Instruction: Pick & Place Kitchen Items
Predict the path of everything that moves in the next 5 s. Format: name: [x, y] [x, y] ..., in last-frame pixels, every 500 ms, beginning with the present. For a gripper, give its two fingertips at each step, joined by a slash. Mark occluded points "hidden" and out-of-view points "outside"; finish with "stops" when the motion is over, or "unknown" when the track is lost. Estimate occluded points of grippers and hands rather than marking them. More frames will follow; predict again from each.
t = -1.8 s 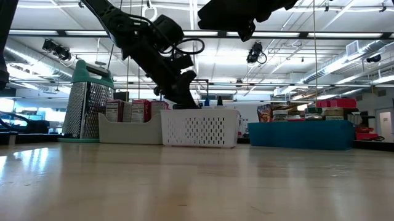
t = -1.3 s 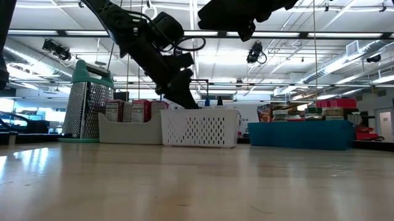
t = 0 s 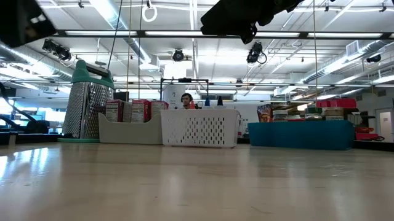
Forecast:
small dark-capped bottle: hidden hidden hidden hidden [110, 122] [174, 105] [189, 96] hidden hidden hidden hidden
robot's left gripper: [20, 42]/outside outside outside outside [123, 120]/[121, 124] [178, 101]/[181, 105] [185, 105]/[188, 109] [187, 80]/[191, 81] [129, 29]/[130, 25] [96, 25]/[92, 19] [99, 9]/[93, 2]
robot's right gripper: [203, 22]/[203, 31] [203, 23]/[203, 31] [203, 22]/[203, 31] [203, 22]/[203, 31] [202, 19]/[201, 27] [204, 24]/[203, 31] [209, 34]/[208, 41] [213, 45]/[211, 49] [252, 33]/[249, 37] [289, 36]/[282, 42] [319, 25]/[310, 31]

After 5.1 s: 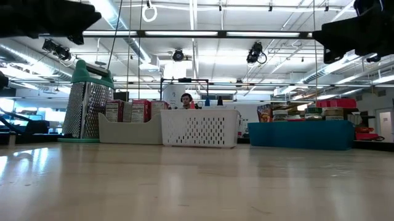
robot's left gripper: [102, 15]/[95, 8] [106, 35]/[100, 28] [106, 37]/[101, 31] stops
robot's right gripper: [321, 27]/[312, 34] [329, 32]/[319, 38] [339, 44]/[327, 50] stops

